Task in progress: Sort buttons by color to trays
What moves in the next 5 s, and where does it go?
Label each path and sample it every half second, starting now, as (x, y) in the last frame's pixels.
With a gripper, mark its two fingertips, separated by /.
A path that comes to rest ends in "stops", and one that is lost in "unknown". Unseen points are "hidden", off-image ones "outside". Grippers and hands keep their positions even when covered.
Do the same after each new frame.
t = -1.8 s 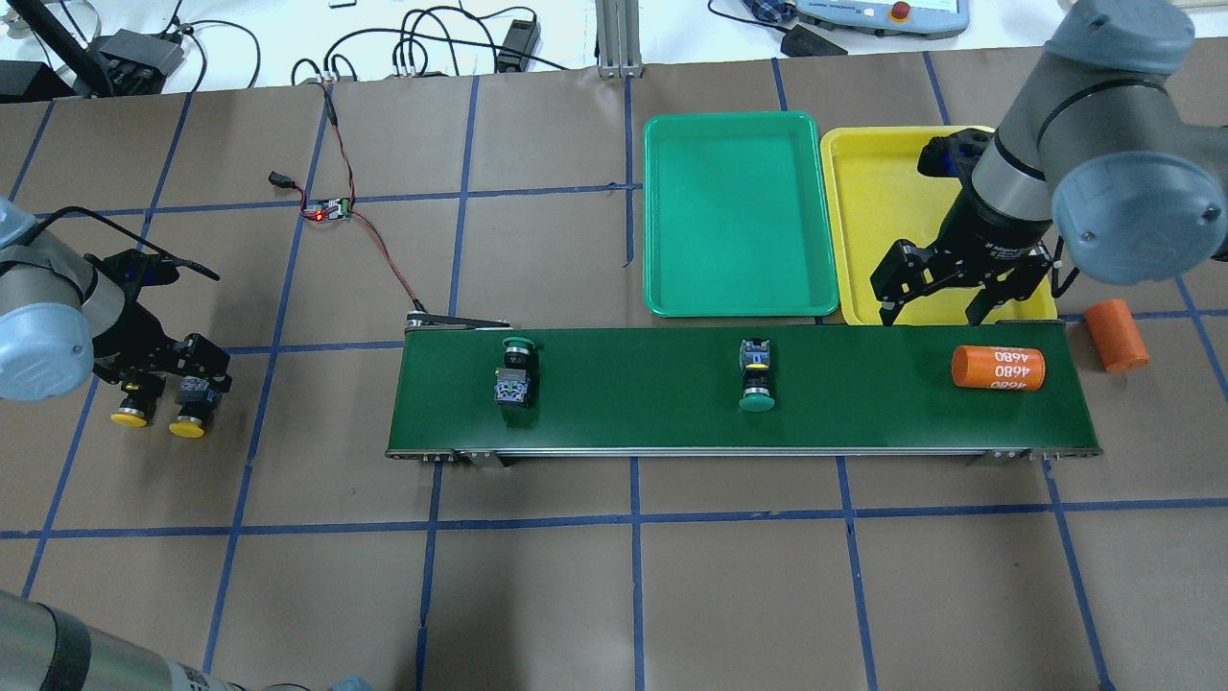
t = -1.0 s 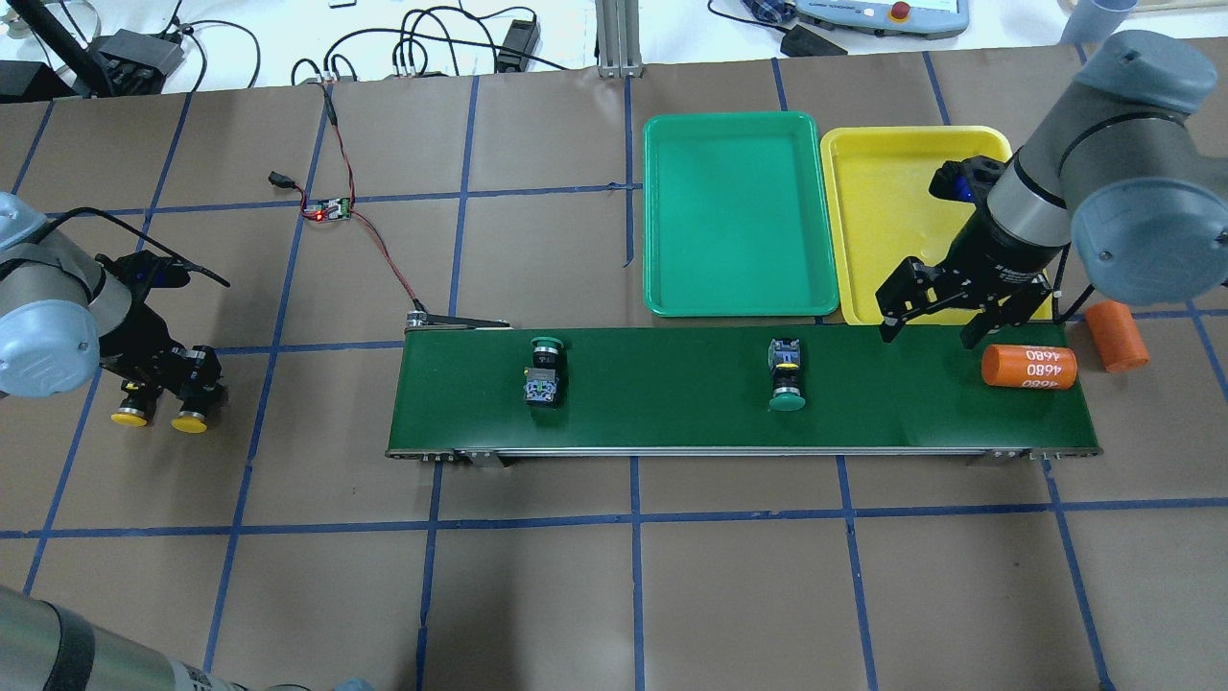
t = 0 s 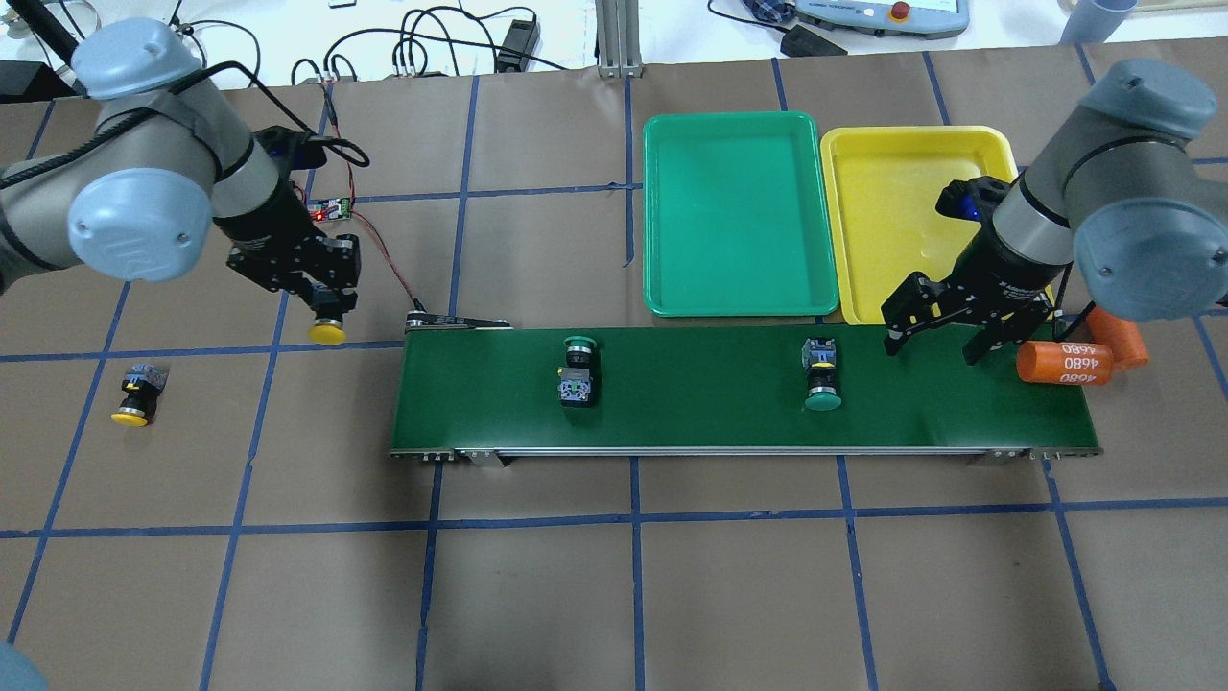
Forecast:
yellow push button: (328, 317) (379, 340) (428, 363) (434, 366) (454, 364) (471, 363) (488, 363) (505, 363) (522, 363) (537, 363) (552, 363)
yellow push button: (138, 395) (138, 395) (138, 395) (138, 395) (138, 395) (138, 395) (138, 395) (138, 395) (132, 398) (132, 388) (149, 352)
green push button: (821, 374) (839, 373) (857, 372) (875, 372) (894, 372) (912, 373) (924, 364) (883, 286) (798, 216) (763, 200) (762, 202)
green push button: (578, 372) (595, 371) (613, 370) (630, 370) (648, 370) (665, 370) (682, 370) (698, 370) (715, 370) (732, 370) (748, 370)
orange cylinder with white print: (1065, 363) (1116, 397) (1165, 430) (1167, 426) (1167, 424) (1167, 424) (1167, 424) (1167, 424) hidden hidden (1167, 424)
robot's left gripper: (320, 308)/(351, 306) (416, 338)/(447, 338) (425, 353)/(455, 356) (425, 354)/(458, 357) (367, 313)/(437, 317) (211, 303)/(282, 300) (99, 341)/(165, 341) (102, 354)/(161, 359) (127, 366)/(166, 369) (127, 369)/(147, 371) (159, 319)/(182, 321)
robot's right gripper: (891, 347)/(964, 356) (890, 349)/(963, 359) (889, 351)/(962, 360) (885, 356)/(957, 365) (884, 354)/(955, 364) (882, 359)/(953, 368) (910, 358)/(937, 361) (874, 265)/(899, 266) (784, 194)/(807, 192) (795, 201)/(854, 198) (864, 269)/(937, 268)

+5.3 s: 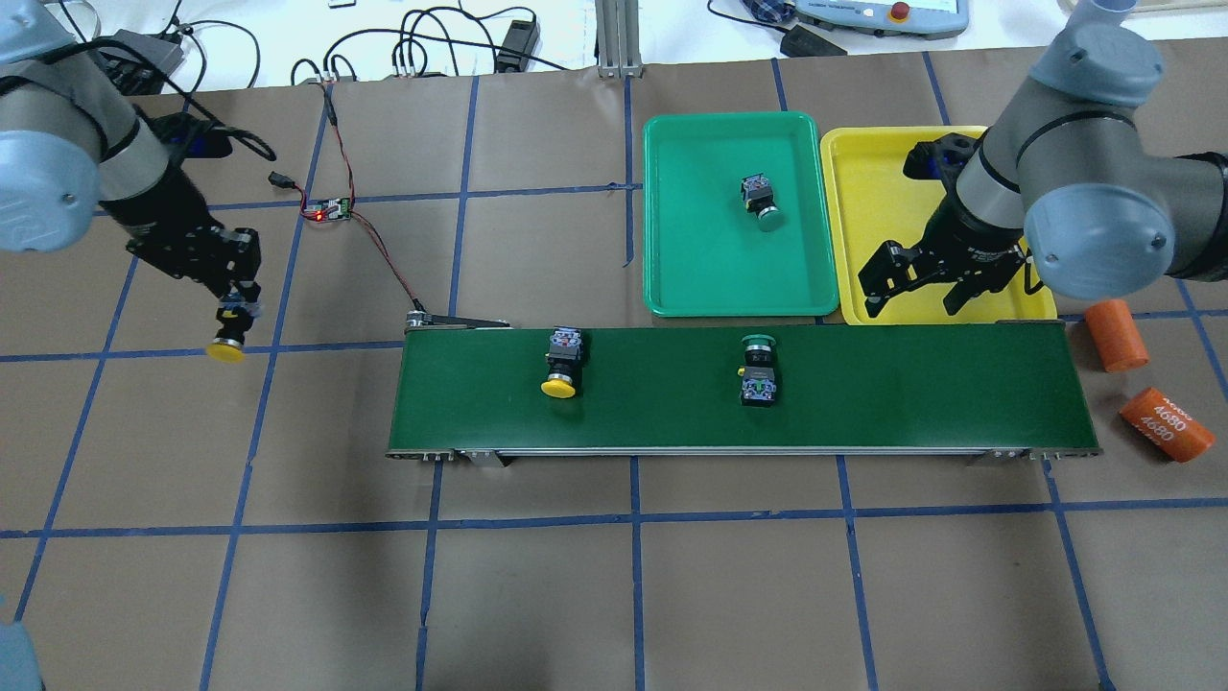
yellow push button: (562, 363) (579, 363) (596, 363) (612, 363) (628, 363) (646, 363) (660, 363) (677, 363) (694, 363) (711, 363) (727, 363)
yellow push button: (232, 330) (353, 351) (397, 363) (421, 364) (442, 365) (459, 365) (476, 365) (491, 365) (508, 365) (525, 365) (541, 365)
green push button: (758, 370) (774, 370) (793, 370) (809, 370) (826, 370) (843, 370) (860, 370) (877, 369) (894, 369) (910, 368) (926, 367)
robot's left gripper: (232, 299)/(257, 300) (356, 322)/(381, 322) (393, 332)/(418, 333) (416, 332)/(440, 332) (406, 341)/(460, 341) (358, 290)/(432, 290) (297, 265)/(386, 262) (289, 307)/(383, 301) (286, 316)/(381, 311) stops
robot's right gripper: (875, 306)/(947, 304) (877, 333)/(946, 337) (883, 340)/(952, 346) (894, 342)/(964, 351) (893, 343)/(962, 353) (892, 342)/(961, 352) (892, 342)/(961, 352) (891, 342)/(960, 353) (891, 342)/(960, 353) (890, 344)/(958, 357) (896, 362)/(940, 371)

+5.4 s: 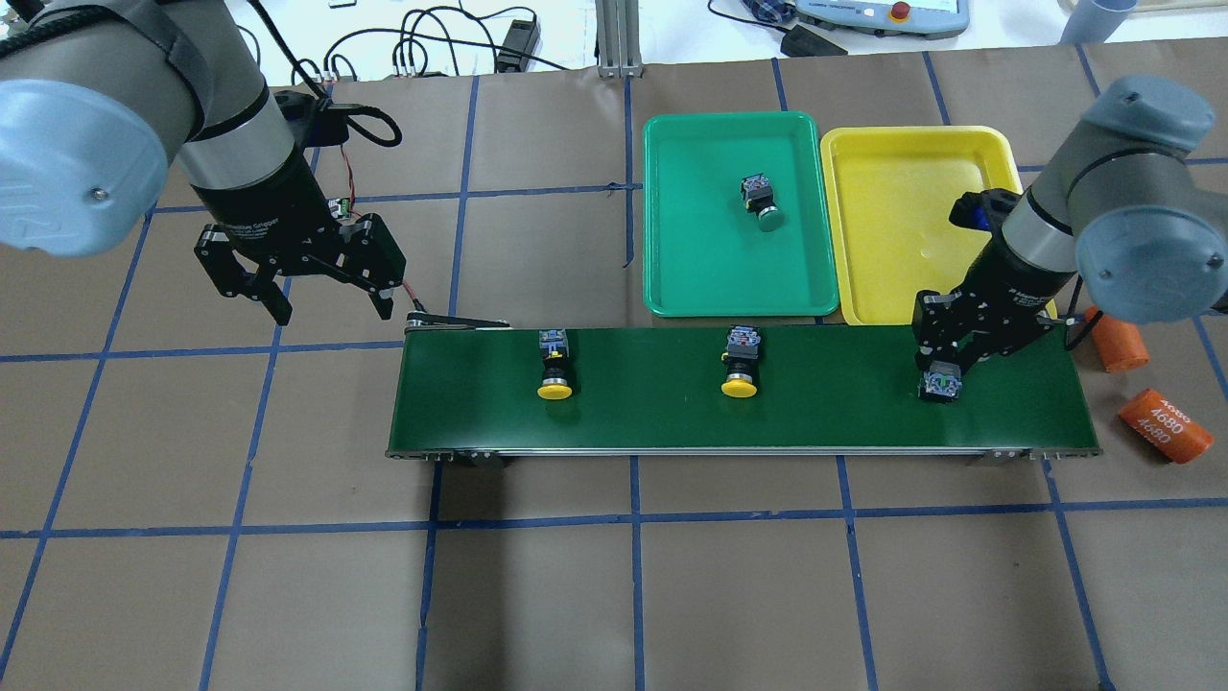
yellow push button: (741, 363) (757, 362) (774, 361) (791, 361) (808, 361) (825, 361) (842, 361) (858, 361) (876, 361) (894, 361) (912, 361)
yellow push button: (555, 365) (571, 365) (588, 365) (605, 365) (621, 365) (637, 365) (654, 365) (670, 365) (687, 364) (704, 363) (722, 363)
green push button: (940, 367) (881, 323) (822, 279) (792, 257) stops
robot's left gripper: (293, 321)/(385, 315) (299, 336)/(390, 331) (297, 337)/(388, 331) (290, 331)/(383, 326) (291, 330)/(384, 325) (295, 335)/(387, 330) (297, 335)/(388, 330) (290, 328)/(383, 323) (286, 337)/(381, 333) (276, 318)/(373, 316) (264, 287)/(362, 283)
robot's right gripper: (920, 363)/(953, 367) (899, 272)/(931, 278) (790, 224)/(821, 230) (788, 216)/(854, 224) (854, 199)/(924, 207) (918, 250)/(996, 255) (924, 321)/(1000, 333) (903, 337)/(975, 354) (897, 335)/(968, 354) stops

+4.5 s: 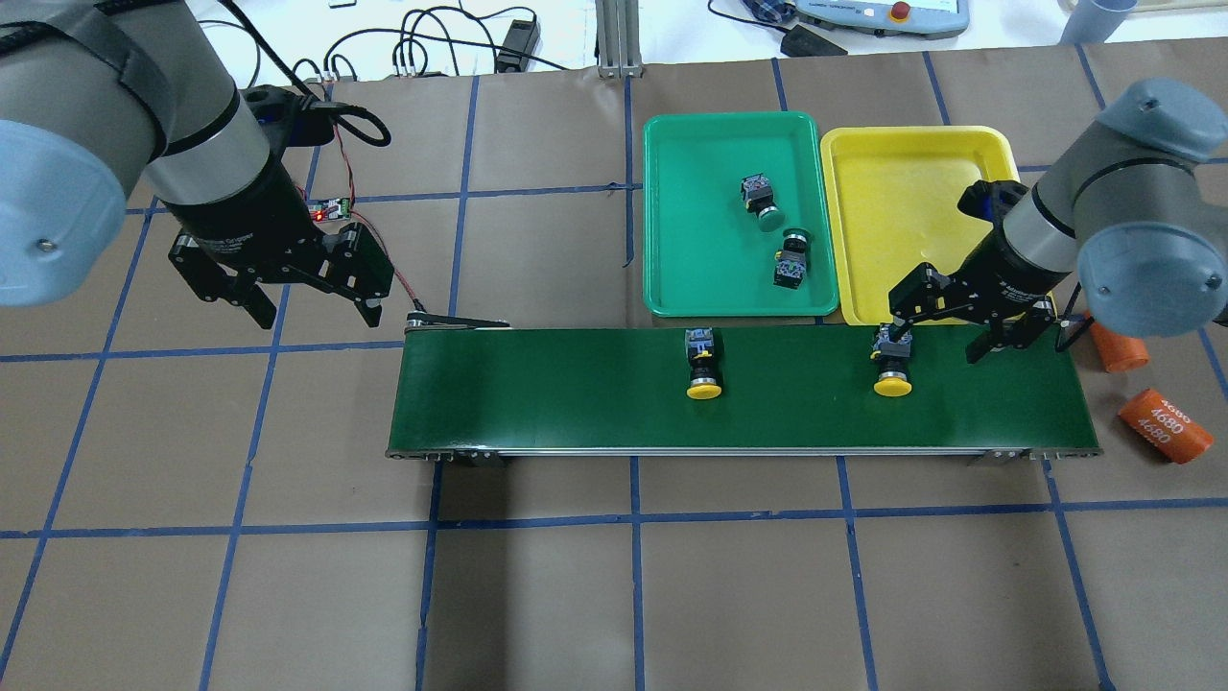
yellow push button: (892, 361) (910, 361) (927, 348) (939, 309) (951, 270) (955, 248) (946, 260) stops
yellow push button: (702, 363) (720, 363) (737, 363) (754, 363) (772, 363) (790, 363) (808, 362) (825, 361) (844, 361) (862, 361) (880, 361)
robot's left gripper: (277, 321)/(373, 319) (265, 287)/(363, 283) (256, 299)/(357, 296) stops
robot's right gripper: (895, 334)/(965, 354) (889, 335)/(960, 356) (892, 344)/(950, 360) (936, 327)/(970, 334) (949, 238)/(981, 244) (939, 226)/(992, 234) (930, 288)/(1003, 301) (907, 332)/(978, 348) (895, 336)/(963, 352) stops

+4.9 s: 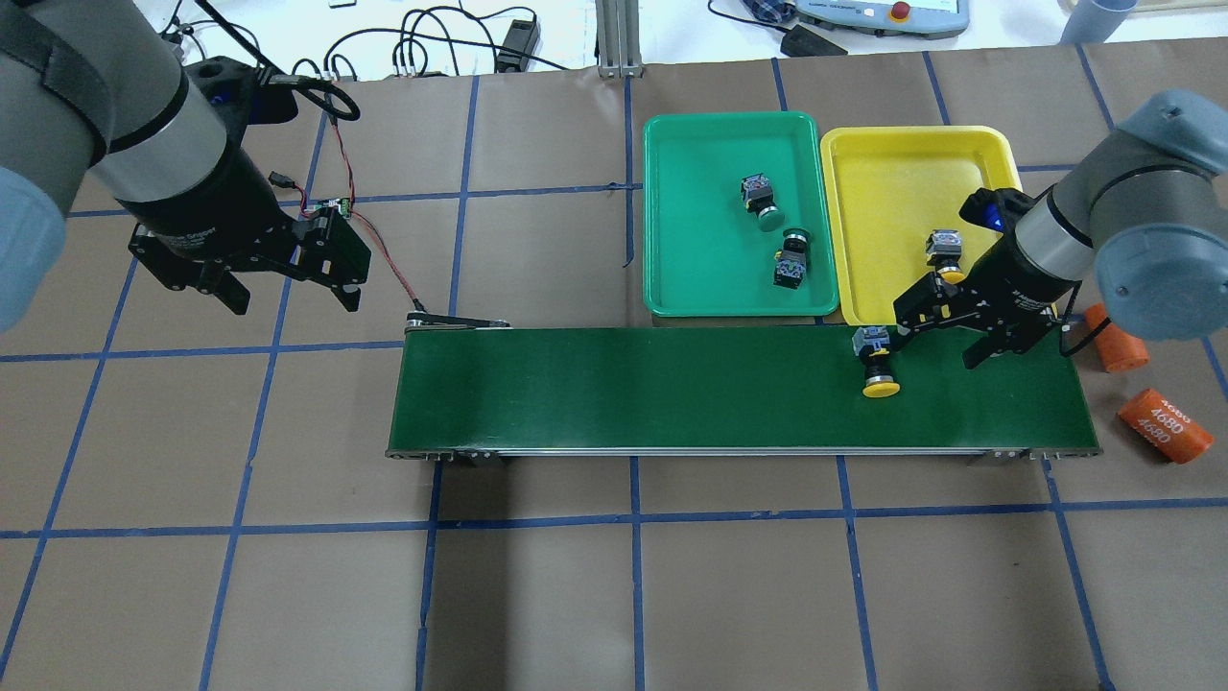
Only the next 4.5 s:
yellow push button: (875, 361) (895, 361) (914, 361) (914, 332) (893, 273) (877, 230) stops
robot's left gripper: (252, 307)/(353, 303) (255, 309)/(355, 306) (262, 328)/(360, 325) (267, 344)/(365, 341) (265, 343)/(363, 340) (265, 339)/(364, 336) (256, 332)/(357, 329) (249, 331)/(352, 327) (238, 332)/(344, 327) (226, 344)/(335, 340)
robot's right gripper: (896, 342)/(963, 359) (893, 346)/(960, 363) (893, 348)/(958, 365) (916, 355)/(940, 361) (949, 244)/(975, 248) (907, 207)/(960, 219) (925, 225)/(1003, 240) (887, 201)/(989, 217) (857, 208)/(960, 217) (850, 218)/(952, 225)

